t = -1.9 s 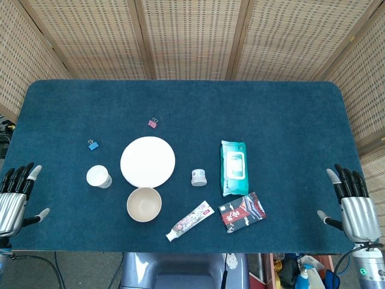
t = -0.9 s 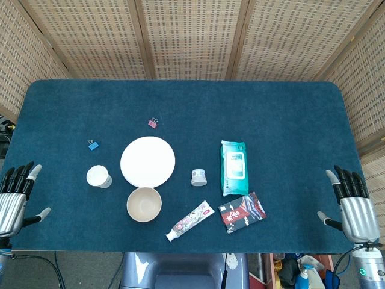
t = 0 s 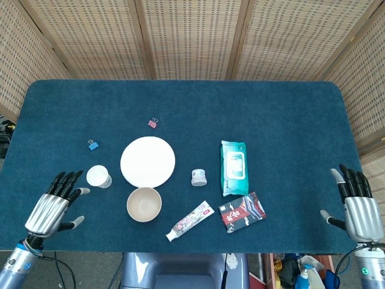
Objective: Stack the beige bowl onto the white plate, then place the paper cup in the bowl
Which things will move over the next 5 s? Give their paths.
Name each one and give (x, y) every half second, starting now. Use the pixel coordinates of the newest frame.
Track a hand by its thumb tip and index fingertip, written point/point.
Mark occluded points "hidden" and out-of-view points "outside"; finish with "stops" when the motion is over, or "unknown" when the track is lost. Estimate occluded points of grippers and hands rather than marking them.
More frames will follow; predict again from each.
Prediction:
beige bowl: (144, 205) (144, 205) (144, 205) (144, 205) (144, 204) (145, 201) (142, 194) (137, 176) (138, 161) (142, 154) (144, 156)
left robot hand: (83, 217)/(89, 191) (109, 220)/(115, 206) (120, 216)/(125, 207) (122, 216)/(127, 208) (127, 215)/(132, 208) (131, 214)/(134, 210) (130, 207)/(132, 203) (125, 189)/(127, 185) (127, 174)/(129, 170) (132, 169)/(135, 161) (133, 172)/(140, 148)
right robot hand: (321, 211)/(332, 170) (322, 209)/(336, 167) (325, 208)/(340, 166) (326, 208)/(342, 167) stops

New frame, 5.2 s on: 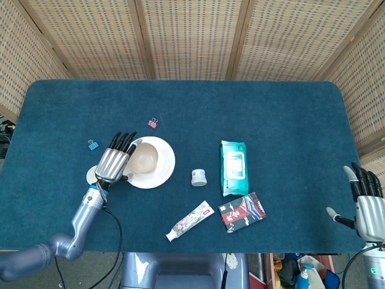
white paper cup: (99, 177) (99, 177) (99, 177) (99, 177) (99, 177) (99, 177) (99, 177) (99, 177) (99, 176) (104, 167) (121, 155)
left robot hand: (132, 174)/(141, 140) (114, 178)/(119, 140) (75, 202)/(76, 163) (72, 204)/(73, 177) (81, 193)/(83, 178) (81, 188)/(85, 178) (83, 189)/(87, 180) (91, 188)/(94, 180) (94, 186)/(95, 181) (98, 177)/(99, 172) (113, 165)/(115, 161)

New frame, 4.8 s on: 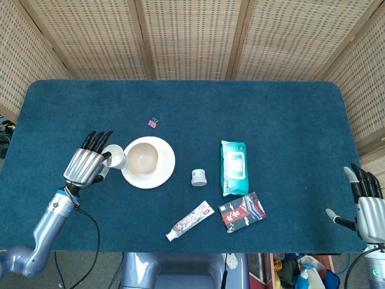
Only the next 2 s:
white paper cup: (115, 157) (130, 152) (141, 155) stops
left robot hand: (108, 167)/(109, 163) (122, 162)/(124, 158) (134, 165)/(137, 160) (132, 168)/(141, 144) (132, 170)/(144, 134)
right robot hand: (327, 210)/(345, 168) (329, 209)/(348, 167) (333, 208)/(354, 166) stops

